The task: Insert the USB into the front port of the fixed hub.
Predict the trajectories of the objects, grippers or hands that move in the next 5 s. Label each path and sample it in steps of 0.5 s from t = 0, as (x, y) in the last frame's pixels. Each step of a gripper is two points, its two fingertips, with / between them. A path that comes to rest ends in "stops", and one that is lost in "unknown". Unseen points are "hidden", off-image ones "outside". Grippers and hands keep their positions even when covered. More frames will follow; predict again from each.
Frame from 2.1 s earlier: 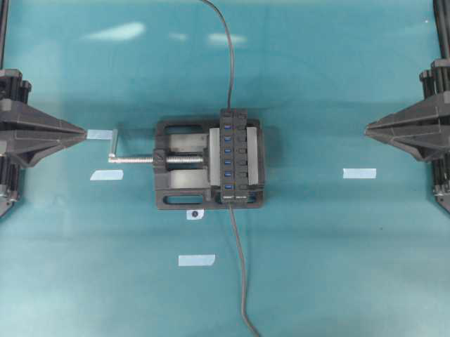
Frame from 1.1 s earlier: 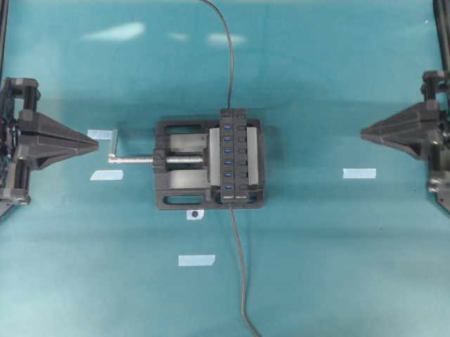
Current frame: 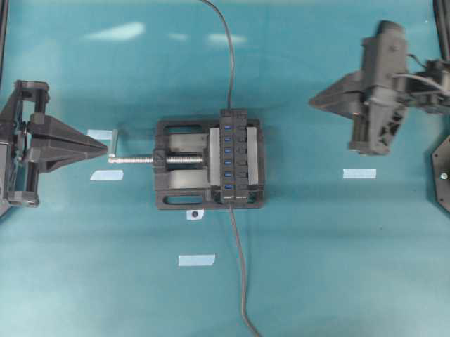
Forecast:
robot's right gripper: (313, 101)/(313, 101) (279, 99)/(279, 99) (260, 100)/(260, 100) (252, 99)/(252, 99) (248, 106)/(248, 101) (238, 129)/(243, 88) (224, 130)/(228, 91) (221, 129)/(226, 92) (223, 119)/(225, 102) (225, 113)/(225, 108) (221, 113)/(222, 108)

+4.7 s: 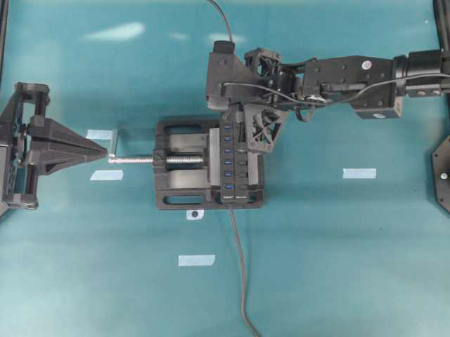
robot's right gripper: (224, 113)/(225, 108) (222, 113)/(222, 108) (219, 125)/(219, 120) (218, 148)/(218, 143) (223, 164)/(223, 159) (222, 173)/(222, 168) (222, 178)/(222, 173) (223, 182)/(223, 177) (223, 182)/(223, 178) (227, 183)/(227, 178) (229, 183)/(229, 179)

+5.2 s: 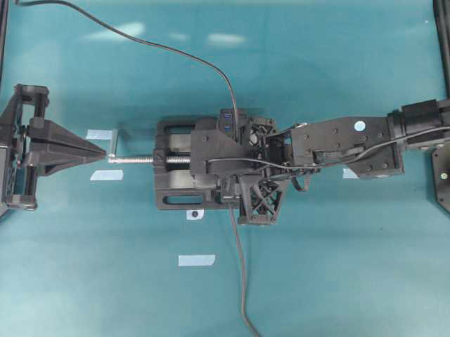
robot's right gripper: (228, 184)/(228, 179) (227, 184)/(227, 180) (227, 185)/(227, 180) (226, 185)/(226, 181) (229, 186)/(229, 181) (229, 186)/(229, 182) (229, 186)/(229, 182) (229, 189)/(229, 179) (231, 204)/(231, 172) (230, 201)/(231, 169) (232, 195)/(233, 162)

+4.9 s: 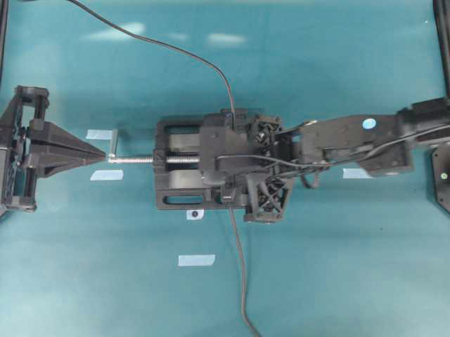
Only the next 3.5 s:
robot's left gripper: (94, 146)/(93, 148) (87, 145)/(87, 147) (83, 144)/(83, 146) (81, 143)/(80, 145) (77, 142)/(77, 144) (76, 142)/(76, 144) (73, 142)/(73, 144) (72, 142)/(72, 144)
robot's right gripper: (232, 195)/(233, 163) (238, 193)/(239, 159) (242, 190)/(242, 156) (250, 188)/(251, 154) stops

